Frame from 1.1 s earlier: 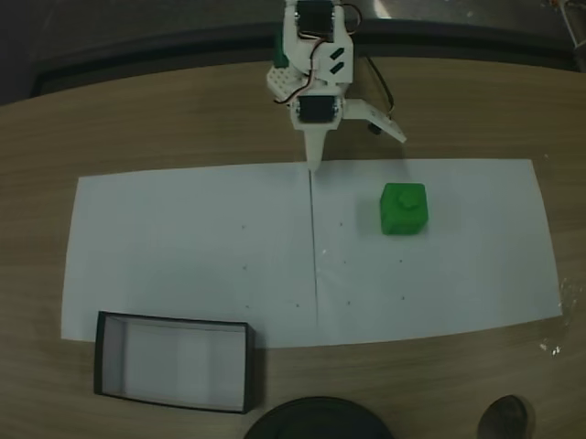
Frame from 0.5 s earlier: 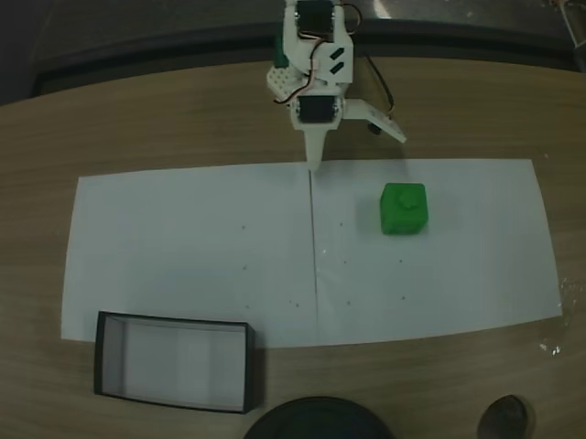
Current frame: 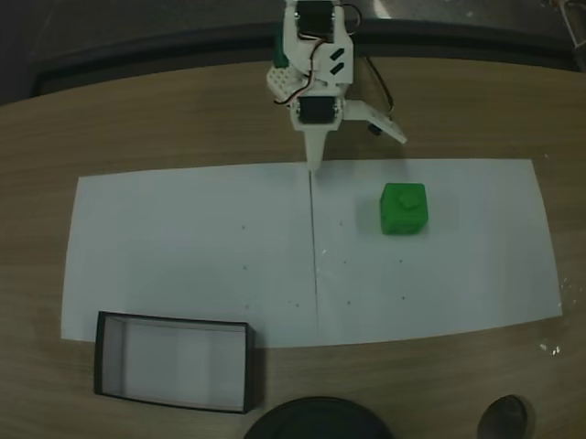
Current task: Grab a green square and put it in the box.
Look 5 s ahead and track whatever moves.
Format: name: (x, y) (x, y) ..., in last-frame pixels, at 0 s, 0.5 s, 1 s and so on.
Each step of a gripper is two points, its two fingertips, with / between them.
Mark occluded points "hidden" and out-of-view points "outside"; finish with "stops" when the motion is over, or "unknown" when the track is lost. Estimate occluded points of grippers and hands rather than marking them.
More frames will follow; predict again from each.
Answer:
green block: (404, 209) (404, 209) (404, 209) (404, 209) (404, 209) (402, 209) (398, 209) (394, 209) (342, 237) (258, 284) (174, 330)
white robot gripper: (313, 171)/(314, 165) (332, 175)/(325, 164) (418, 166)/(375, 145) (459, 179)/(398, 152) (445, 202)/(391, 174) (434, 217)/(387, 188) (428, 218)/(387, 190) (423, 220)/(388, 192) (365, 251)/(341, 226) (272, 303)/(262, 281) (179, 355)/(183, 336)

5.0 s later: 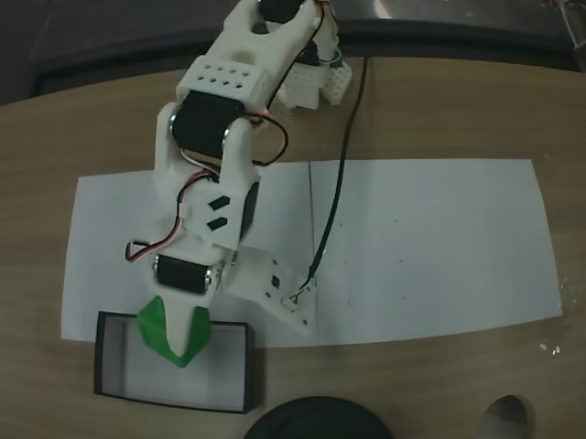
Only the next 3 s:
green block: (174, 330) (181, 354) (187, 370) stops
white robot gripper: (179, 355)/(183, 336) (178, 373)/(183, 347) (195, 290)/(202, 266) (233, 158)/(238, 146) outside outside (309, 173)/(310, 166)

